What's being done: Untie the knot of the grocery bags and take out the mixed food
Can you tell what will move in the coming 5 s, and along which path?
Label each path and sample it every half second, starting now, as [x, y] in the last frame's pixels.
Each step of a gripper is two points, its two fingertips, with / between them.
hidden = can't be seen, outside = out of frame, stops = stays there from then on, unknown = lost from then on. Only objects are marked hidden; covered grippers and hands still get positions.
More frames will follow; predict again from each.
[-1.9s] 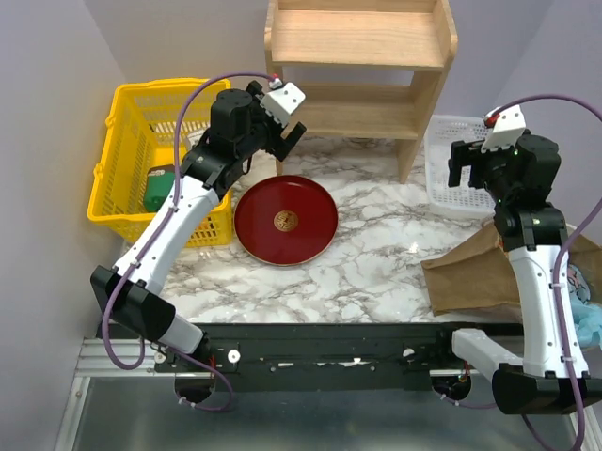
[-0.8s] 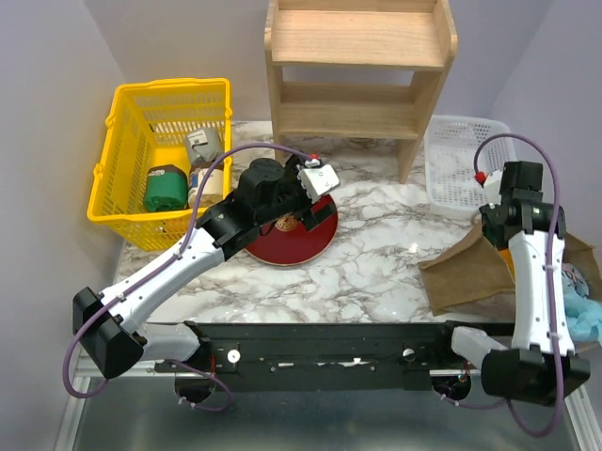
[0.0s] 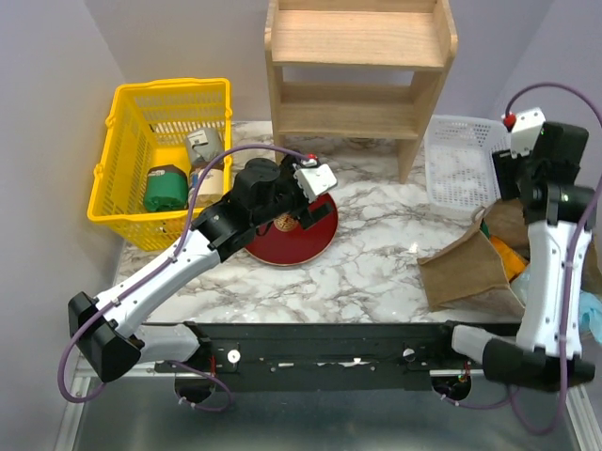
light blue printed plastic bag: [560, 301] [562, 303] [562, 303] [567, 312] [560, 305] [557, 314] [555, 307] [554, 280] [559, 252] [566, 225] [568, 214]
robot's left gripper: [311, 172]/[330, 204] [323, 164]/[343, 194] [324, 166]/[345, 196] [324, 167]/[345, 196] [326, 164]/[347, 194] [330, 162]/[350, 192] [330, 164]/[351, 194] [334, 161]/[353, 190] stops
robot's right gripper: [512, 184]/[546, 177] [511, 223]/[547, 216] [509, 230]/[546, 223] [521, 263]/[562, 250] [544, 221]/[596, 212] [520, 301]/[562, 288] [534, 295]/[540, 294] [567, 249]/[567, 249] outside outside outside

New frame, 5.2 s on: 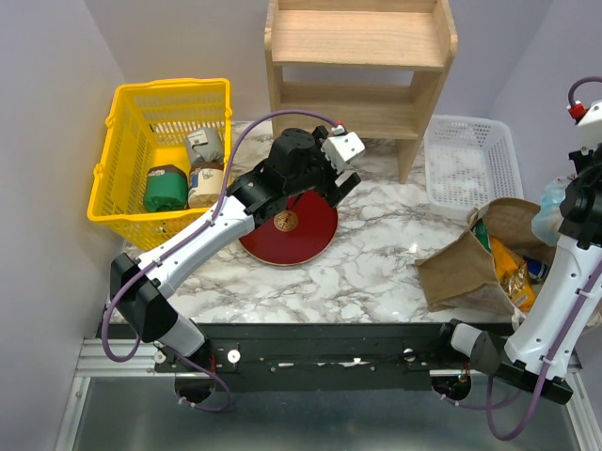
light blue printed plastic bag: [568, 213] [570, 209] [575, 198] [577, 119] [454, 123] [391, 175] [386, 211] [381, 226] [373, 240] stops
robot's left gripper: [334, 156]/[354, 185] [334, 156]/[354, 185] [334, 154]/[355, 184] [338, 136]/[362, 165] [275, 113]/[308, 135] [267, 132]/[298, 155] [271, 141]/[300, 164] [272, 159]/[299, 181] [277, 165]/[303, 188] [336, 182]/[351, 205] [347, 208]/[355, 221]
robot's right gripper: outside outside outside outside [493, 43]/[493, 43] [403, 148]/[403, 148] [382, 201]/[382, 201] [389, 200]/[389, 200] [356, 211]/[377, 185] [376, 232]/[401, 216] [389, 230]/[395, 226]

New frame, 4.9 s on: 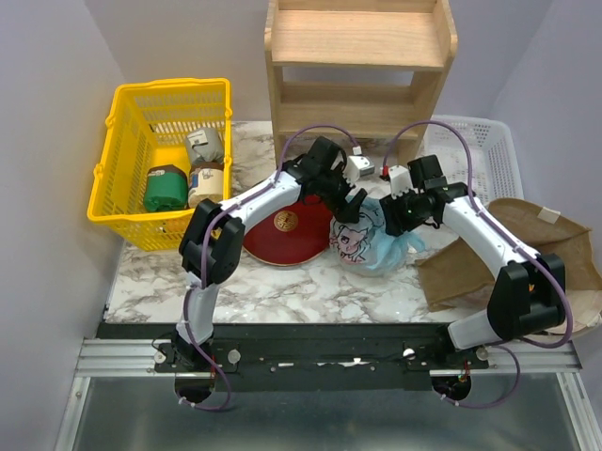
light blue printed plastic bag: [373, 238] [370, 243] [365, 252] [367, 250] [367, 252] [371, 253] [384, 240] [396, 235] [393, 242] [391, 242] [376, 211]
robot's left gripper: [346, 202]/[358, 220] [348, 216]/[348, 216] [326, 230]/[331, 248] [354, 167]/[361, 189] [366, 198]/[371, 215] [376, 225]/[376, 225] [359, 176]/[359, 176] [347, 194]/[353, 213] [392, 189]/[397, 208] [395, 216]/[395, 216] [341, 171]/[341, 171]
robot's right gripper: [387, 232]/[399, 226] [404, 212]/[404, 212] [401, 244]/[417, 221] [388, 234]/[405, 219] [395, 241]/[408, 232] [406, 237]/[406, 237] [444, 196]/[444, 196] [436, 222]/[436, 222] [424, 236]/[424, 236] [424, 237]/[424, 237] [438, 211]/[438, 211]

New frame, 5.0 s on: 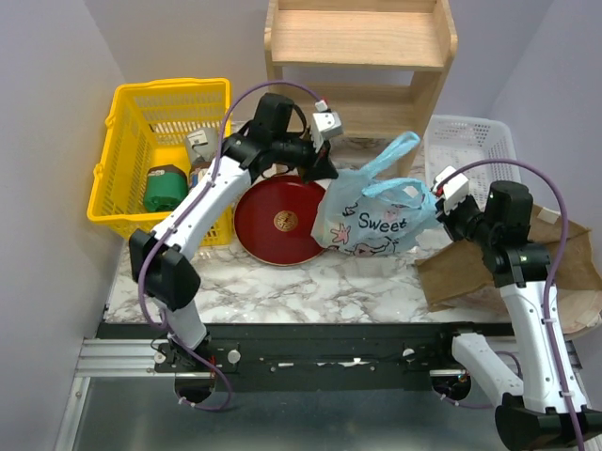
light blue printed plastic bag: [374, 209] [375, 241] [374, 241] [385, 220] [382, 227] [379, 242] [382, 232] [386, 223] [384, 211] [370, 223] [369, 232]
robot's left gripper: [339, 176]/[339, 176] [325, 199]/[333, 220] [377, 185]/[380, 214] [389, 173]/[389, 173] [343, 220]/[343, 220] [339, 228]/[339, 228] [341, 224]/[341, 224] [342, 219]/[342, 219] [370, 150]/[370, 150] [343, 208]/[346, 224] [361, 115]/[374, 157]
robot's right gripper: [438, 212]/[438, 212] [424, 230]/[448, 208] [402, 221]/[420, 202] [439, 164]/[439, 164] [436, 221]/[440, 221] [407, 208]/[431, 189] [390, 220]/[403, 191] [394, 213]/[402, 199] [440, 134]/[440, 134] [442, 202]/[442, 202] [438, 194]/[465, 177]

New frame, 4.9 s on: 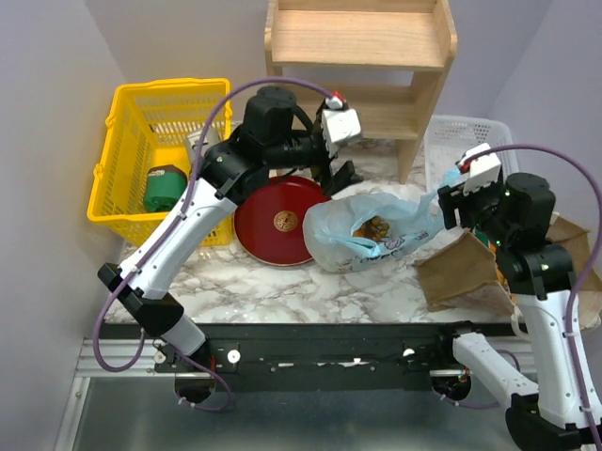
light blue printed plastic bag: [370, 231] [365, 235] [363, 236] [362, 236] [361, 237] [358, 244] stops
robot's left gripper: [353, 140]/[364, 179] [371, 184]/[377, 214] [350, 193]/[357, 224] [353, 212]/[358, 230] [360, 202]/[360, 202] [344, 220]/[344, 222] [318, 181]/[329, 209] [315, 216]/[317, 247] [341, 210]/[342, 242] [348, 202]/[350, 230] [366, 212]/[365, 236]
robot's right gripper: [439, 199]/[470, 185] [415, 223]/[422, 210] [380, 266]/[381, 256] [377, 249]/[385, 236] [385, 271]/[392, 258] [387, 263]/[395, 243] [370, 257]/[374, 245] [346, 236]/[350, 227] [339, 210]/[348, 200] [362, 216]/[371, 203] [377, 243]/[383, 234]

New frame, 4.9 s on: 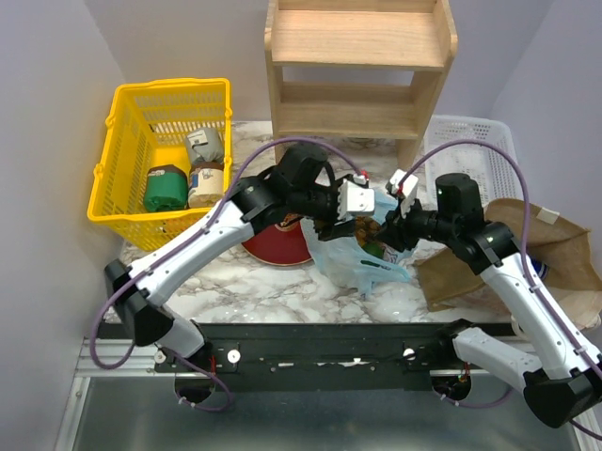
light blue printed plastic bag: [359, 243] [361, 241] [355, 244] [354, 247] [355, 248] [352, 248] [351, 249] [349, 250] [351, 249] stops
yellow-orange fruit: hidden hidden [344, 266] [345, 266] [345, 263] [345, 261] [345, 260] [346, 258] [378, 232] [417, 204] [451, 182]
robot's left gripper: [355, 209]/[355, 235] [366, 236]/[364, 258] [320, 265]/[318, 282] [308, 259]/[310, 281] [324, 237]/[328, 260] [297, 256]/[303, 279] [297, 254]/[303, 276] [303, 249]/[308, 272] [303, 251]/[309, 273] [300, 247]/[307, 270] [300, 239]/[308, 263]
robot's right gripper: [375, 236]/[381, 227] [381, 232]/[387, 228] [377, 241]/[383, 235] [367, 277]/[369, 268] [367, 239]/[370, 228] [360, 291]/[360, 274] [340, 280]/[350, 252] [347, 272]/[355, 253] [364, 228]/[377, 205] [444, 156]/[466, 154] [439, 166]/[469, 166]

